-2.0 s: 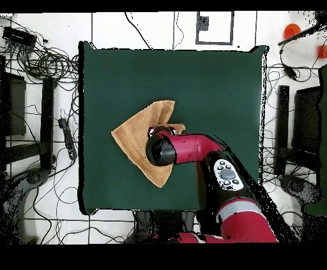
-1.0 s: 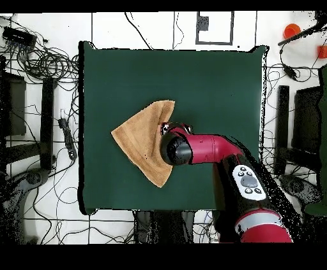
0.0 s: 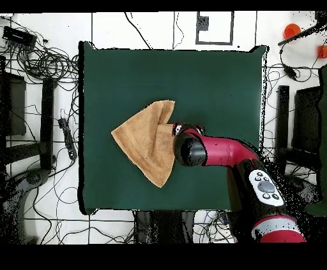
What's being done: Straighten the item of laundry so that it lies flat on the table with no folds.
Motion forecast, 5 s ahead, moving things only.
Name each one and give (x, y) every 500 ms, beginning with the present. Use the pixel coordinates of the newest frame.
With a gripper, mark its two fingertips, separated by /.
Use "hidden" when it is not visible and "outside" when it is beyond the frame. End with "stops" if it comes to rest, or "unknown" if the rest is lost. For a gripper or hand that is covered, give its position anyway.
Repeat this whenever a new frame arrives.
gripper: (182, 124)/(192, 126) (181, 125)/(190, 126) (178, 128)/(188, 130) (178, 128)/(188, 130) (175, 132)/(184, 133) (173, 133)/(182, 134) (173, 132)/(181, 134) (176, 132)/(176, 132) stops

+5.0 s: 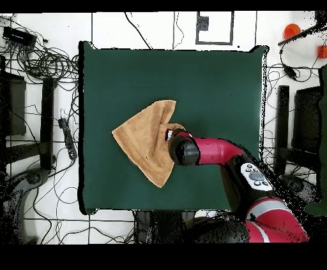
tan towel: (150, 141) (150, 141) (150, 141) (150, 141) (150, 141) (152, 141) (155, 139) (159, 139) (161, 138) (163, 137) (166, 136)
gripper: (177, 132)/(177, 132) (177, 132)/(177, 132) (177, 132)/(177, 132) (177, 132)/(177, 132) (177, 132)/(177, 132) (179, 132)/(179, 132) (184, 132)/(184, 132) (189, 132)/(189, 132) (190, 133)/(190, 133) (194, 129)/(194, 129) (196, 129)/(196, 129)

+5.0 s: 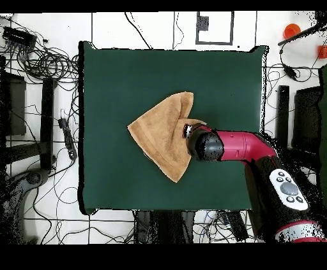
tan towel: (166, 136) (168, 136) (170, 137) (171, 138) (170, 137) (169, 136) (170, 135) stops
gripper: (196, 129)/(196, 129) (198, 133)/(198, 133) (201, 136)/(201, 136) (202, 137)/(202, 137) (198, 134)/(198, 134) (194, 133)/(194, 133) (195, 133)/(195, 133) (199, 131)/(199, 131) (204, 135)/(204, 135) (202, 135)/(202, 135) (199, 133)/(199, 133)

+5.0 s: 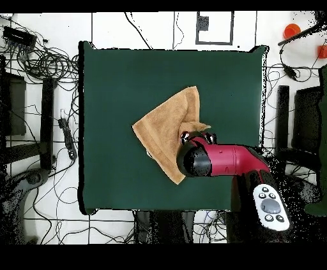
gripper: (199, 133)/(199, 133) (197, 137)/(197, 137) (204, 140)/(204, 140) (214, 147)/(214, 147) (209, 151)/(209, 151) (208, 150)/(208, 150) (207, 148)/(207, 148) (206, 146)/(206, 146) (207, 144)/(207, 144) (209, 141)/(209, 141) (210, 141)/(210, 141)

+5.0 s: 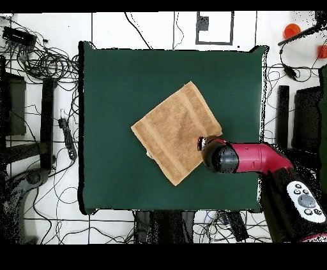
gripper: (210, 141)/(210, 141) (209, 142)/(213, 142) (206, 141)/(216, 142) (205, 140)/(215, 140) (208, 141)/(218, 141) (219, 142)/(230, 143) (218, 142)/(229, 143) (210, 137)/(220, 138) (204, 135)/(214, 136) (197, 137)/(206, 137) (195, 137)/(204, 137)

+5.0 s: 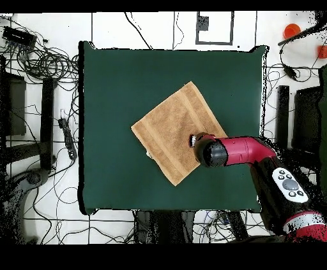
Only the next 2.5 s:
gripper: (195, 137)/(204, 137) (195, 137)/(204, 137) (195, 136)/(205, 137) (206, 131)/(215, 132) (210, 126)/(220, 126) (209, 124)/(219, 124)

